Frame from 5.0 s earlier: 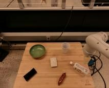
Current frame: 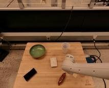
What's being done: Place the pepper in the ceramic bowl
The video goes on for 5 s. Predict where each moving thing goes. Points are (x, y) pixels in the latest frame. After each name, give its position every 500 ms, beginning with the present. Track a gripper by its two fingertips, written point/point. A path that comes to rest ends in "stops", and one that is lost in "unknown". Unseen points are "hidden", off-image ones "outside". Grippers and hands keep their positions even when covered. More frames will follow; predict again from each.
robot's right gripper: (75, 78)/(65, 69) (75, 79)/(65, 70) (75, 79)/(64, 71) (74, 78)/(64, 71) (74, 78)/(63, 71) (74, 78)/(63, 71) (74, 78)/(63, 71) (74, 78)/(63, 71) (73, 77)/(63, 71) (73, 77)/(63, 71) (72, 76)/(63, 71)

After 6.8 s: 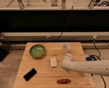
robot's right gripper: (71, 74)/(67, 71) (74, 77)/(64, 70) (74, 77)/(64, 70) (74, 76)/(63, 68) (73, 77)/(63, 67) (73, 81)/(63, 70) (72, 85)/(63, 74) (71, 87)/(61, 76) (71, 87)/(62, 77) (68, 85)/(63, 79) (65, 83)/(65, 82)

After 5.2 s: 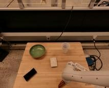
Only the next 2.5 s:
dark red pepper: (63, 83) (59, 76) (54, 69) (48, 63) (44, 57) (41, 54)
robot's right gripper: (65, 82)/(64, 81) (60, 75)/(59, 74) (55, 68)/(55, 67) (48, 62)/(48, 62) (45, 57)/(44, 56) (43, 54)/(43, 53)

